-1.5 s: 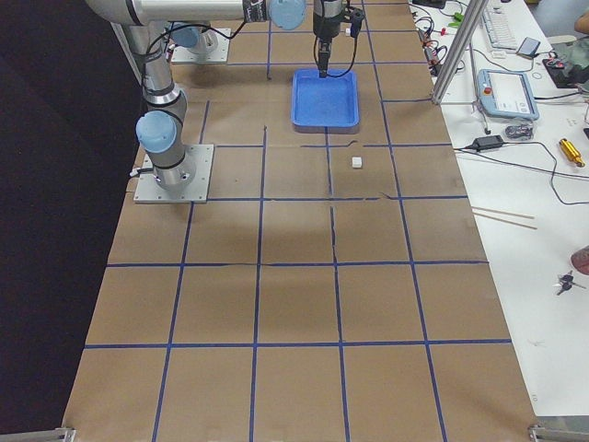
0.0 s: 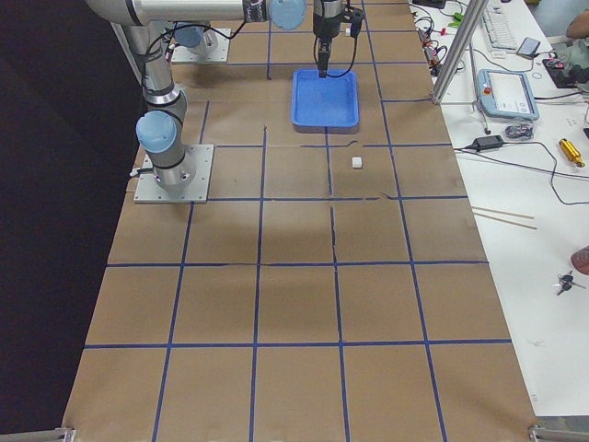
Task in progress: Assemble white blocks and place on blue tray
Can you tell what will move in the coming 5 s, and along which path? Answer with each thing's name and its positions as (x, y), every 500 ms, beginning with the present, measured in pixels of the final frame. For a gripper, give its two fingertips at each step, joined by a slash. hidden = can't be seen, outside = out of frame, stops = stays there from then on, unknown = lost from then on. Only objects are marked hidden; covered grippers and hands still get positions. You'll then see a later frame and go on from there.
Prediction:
robot's left gripper: outside outside/(330, 2) (338, 3)/(332, 14) (344, 14)/(334, 25) (349, 16)/(333, 23) (352, 21)/(334, 23) (354, 26)/(336, 26) (354, 29)/(337, 29) (355, 32)/(338, 33) (353, 35)/(340, 35) (351, 33)/(344, 33)
robot's right gripper: (325, 59)/(322, 78) (324, 61)/(321, 79) (323, 61)/(324, 80) (318, 64)/(330, 81) (314, 70)/(336, 82) (319, 90)/(347, 94) (332, 115)/(359, 113) (339, 132)/(365, 129) (344, 144)/(369, 143) (348, 156)/(372, 156) (346, 162)/(369, 161)

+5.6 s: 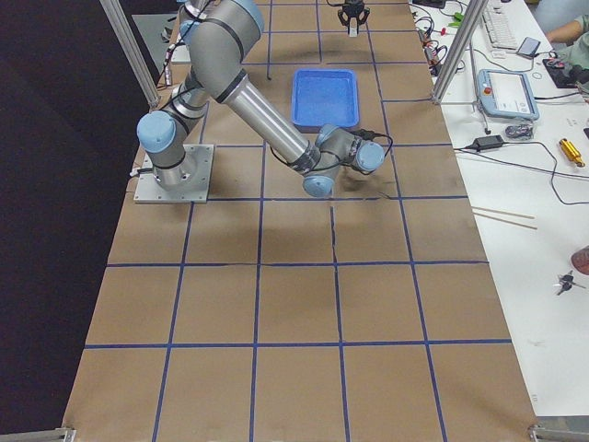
white block: (353, 32) (345, 57) (336, 72) (327, 81) (320, 88) hidden hidden hidden hidden hidden hidden
robot's left gripper: (356, 36)/(348, 36) (349, 60)/(341, 60) (334, 82)/(326, 82) (324, 95)/(316, 94) (322, 97)/(314, 97) (332, 86)/(312, 87) (326, 53)/(305, 53) (312, 23)/(292, 26) (312, 8)/(299, 18) outside/(312, 9) outside
robot's right gripper: (344, 163)/(365, 163) (348, 163)/(360, 163) (352, 162)/(361, 162) (355, 153)/(364, 153) (340, 140)/(349, 140) (325, 134)/(335, 133) (320, 119)/(329, 119) (320, 102)/(328, 102) stops

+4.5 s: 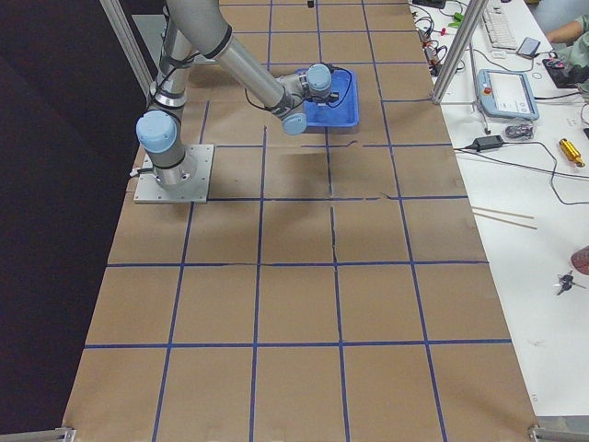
robot's left gripper: outside/(311, 10) outside/(316, 1) outside outside outside outside outside stops

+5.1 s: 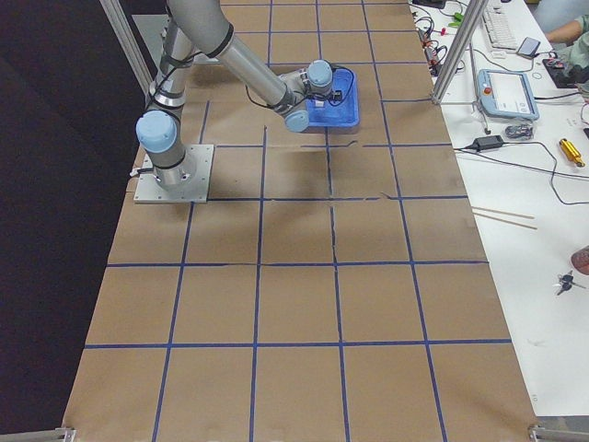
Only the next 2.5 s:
robot's right gripper: (313, 100)/(333, 101) (312, 97)/(333, 100) (318, 93)/(338, 103) (324, 84)/(337, 100) (321, 74)/(329, 91) (322, 72)/(327, 89)

